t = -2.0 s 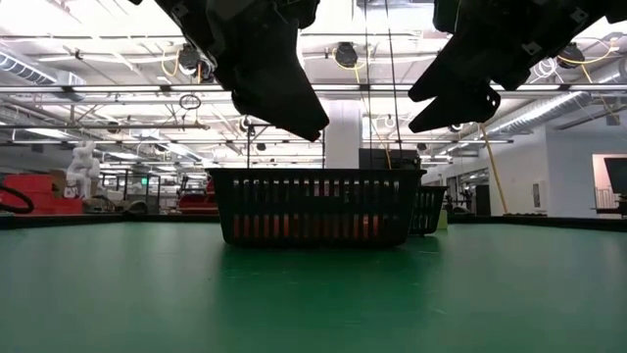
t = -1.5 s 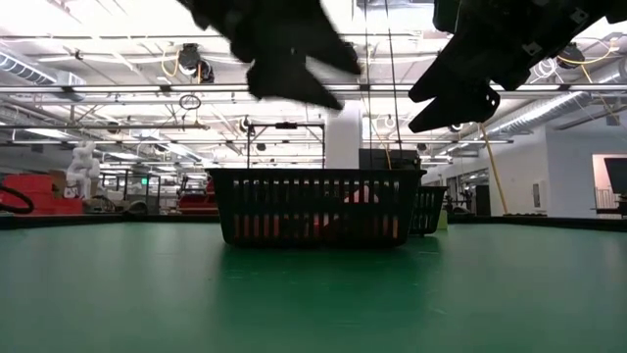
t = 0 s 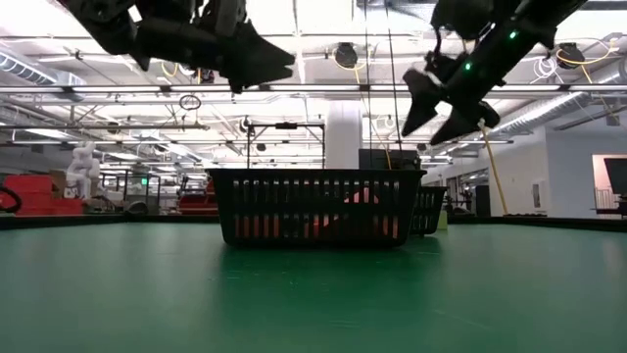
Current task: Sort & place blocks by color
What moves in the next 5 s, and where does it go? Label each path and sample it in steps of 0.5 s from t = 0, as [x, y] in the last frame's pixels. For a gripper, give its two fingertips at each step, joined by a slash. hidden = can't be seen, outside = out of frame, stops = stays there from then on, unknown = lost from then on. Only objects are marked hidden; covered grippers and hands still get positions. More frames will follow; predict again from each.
light green block: [438, 219] [438, 219] [438, 219] [438, 219] [439, 219] [440, 219] [441, 219] [443, 219] [445, 219] [393, 153] [390, 154]
robot's left gripper: [293, 73]/[295, 62] [281, 78]/[285, 67] [264, 64]/[265, 51] [263, 56]/[263, 47] [257, 71]/[261, 64] stops
robot's right gripper: [403, 135]/[430, 143] [417, 166]/[442, 170] [416, 184]/[441, 187] [403, 175]/[424, 178] [426, 185]/[452, 186] [420, 207]/[447, 208] [423, 216]/[450, 215] [431, 219]/[453, 218] [436, 219]/[449, 218] [397, 158]/[408, 162] [386, 140]/[396, 150]

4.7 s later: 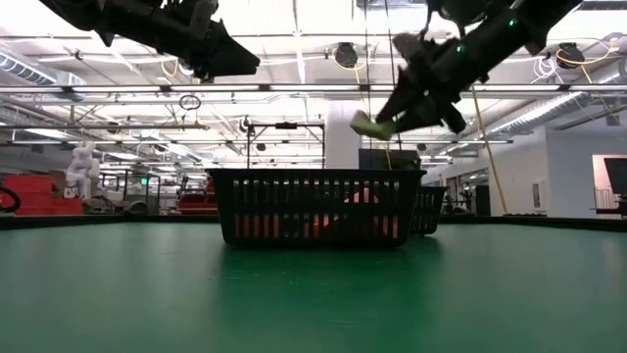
light green block: [372, 126] [396, 163] hidden hidden hidden hidden hidden hidden hidden hidden hidden
black slotted basket: [380, 210] [381, 210] [383, 210] [383, 210] [383, 210] [383, 210] [383, 210] [383, 210] [385, 210] [398, 210] [405, 210]
robot's left gripper: [257, 71]/[261, 64] [257, 70]/[261, 63] [258, 66]/[262, 59] [256, 72]/[260, 65] [249, 84]/[255, 78] stops
robot's right gripper: [378, 123]/[387, 132] [386, 141]/[398, 154] [354, 106]/[366, 117] [327, 138]/[337, 142] [321, 177]/[329, 180] [328, 191]/[331, 192] [332, 196]/[332, 195] [331, 203]/[330, 202] [327, 211]/[327, 209] [330, 227]/[330, 225] [336, 218]/[336, 214]

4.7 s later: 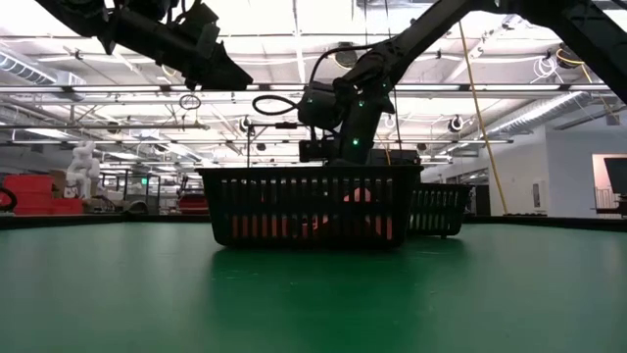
black slotted basket: [405, 210] [405, 210] [405, 210] [403, 210] [396, 210] [383, 210] [369, 210] stops
robot's left gripper: [248, 87]/[253, 82] [248, 88]/[253, 83] [248, 88]/[254, 82] [248, 87]/[254, 81] [248, 87]/[254, 81] [249, 86]/[255, 80] [249, 85]/[255, 80] [249, 85]/[254, 80] [250, 83]/[256, 77] [250, 83]/[255, 78] [251, 77]/[258, 69]
robot's right gripper: [330, 226]/[330, 224] [339, 183]/[339, 181] [361, 132]/[360, 133] [383, 179]/[383, 179] [369, 183]/[368, 187] [355, 202]/[357, 204] [338, 212]/[342, 213] [327, 184]/[331, 188] [303, 155]/[316, 163] [304, 172]/[321, 179] [307, 155]/[323, 163]

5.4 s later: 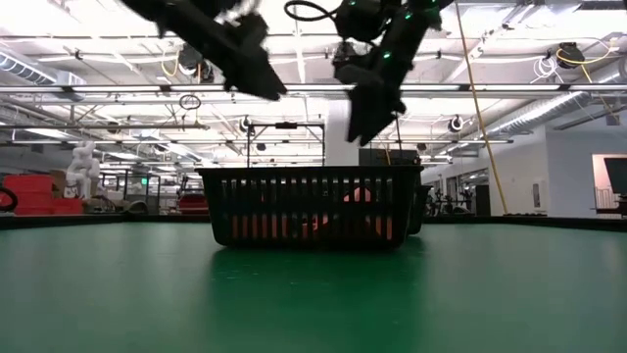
robot's left gripper: [280, 99]/[286, 93] [309, 140]/[305, 142] [315, 152]/[321, 149] [300, 157]/[313, 154] [349, 132]/[360, 123] [315, 142]/[329, 135] [317, 174]/[332, 168] [303, 179]/[323, 174] [289, 189]/[326, 181] [294, 190]/[324, 183] [295, 197]/[321, 192]
robot's right gripper: [350, 143]/[362, 146] [412, 131]/[423, 136] [423, 128]/[434, 141] [421, 123]/[429, 137] [418, 112]/[423, 127] [427, 107]/[428, 124] [454, 112]/[450, 129] [463, 116]/[457, 132] stops

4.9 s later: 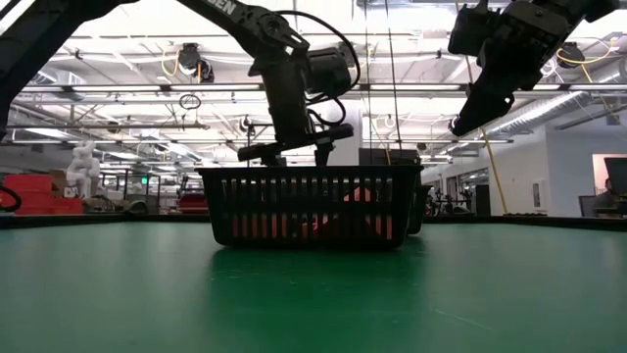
green cube: hidden hidden hidden hidden hidden hidden hidden hidden hidden [299, 161] [340, 148]
robot's left gripper: [294, 197]/[321, 192] [306, 194]/[316, 192] [332, 181]/[341, 177] [336, 142]/[339, 140] [283, 163]/[294, 160] [244, 183]/[266, 183] [240, 209]/[261, 209] [239, 215]/[255, 216] [232, 211]/[241, 211] [291, 163]/[301, 158] [332, 161]/[344, 155]
robot's right gripper: [463, 116]/[458, 133] [463, 117]/[458, 133] [467, 120]/[461, 135] [471, 124]/[465, 138] [459, 127]/[458, 137] [453, 125]/[453, 136] [443, 130]/[443, 139] [439, 131]/[440, 140] [441, 134]/[442, 141] [451, 131]/[450, 138] [448, 103]/[451, 115]

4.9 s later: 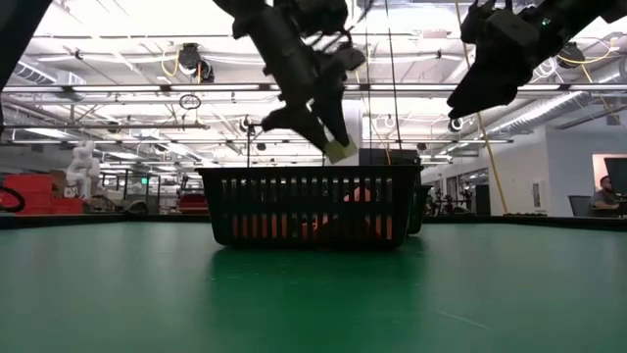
flat red block: hidden hidden hidden hidden hidden hidden hidden hidden hidden [316, 159] [288, 141]
robot's left gripper: [331, 151]/[343, 145] [325, 157]/[358, 138] [322, 85]/[340, 70] [285, 74]/[298, 59] [263, 75]/[273, 56] [258, 91]/[267, 72] [247, 81]/[253, 64] [237, 82]/[242, 69] [235, 90]/[239, 77] [233, 95]/[238, 82] [232, 95]/[238, 83]
robot's right gripper: [449, 103]/[451, 115] [430, 110]/[433, 118] [375, 129]/[384, 135] [339, 156]/[350, 161] [325, 179]/[340, 185] [341, 187]/[360, 190] [334, 209]/[359, 212] [336, 234]/[363, 235] [348, 229]/[360, 228] [328, 181]/[338, 183] [283, 139]/[293, 145]

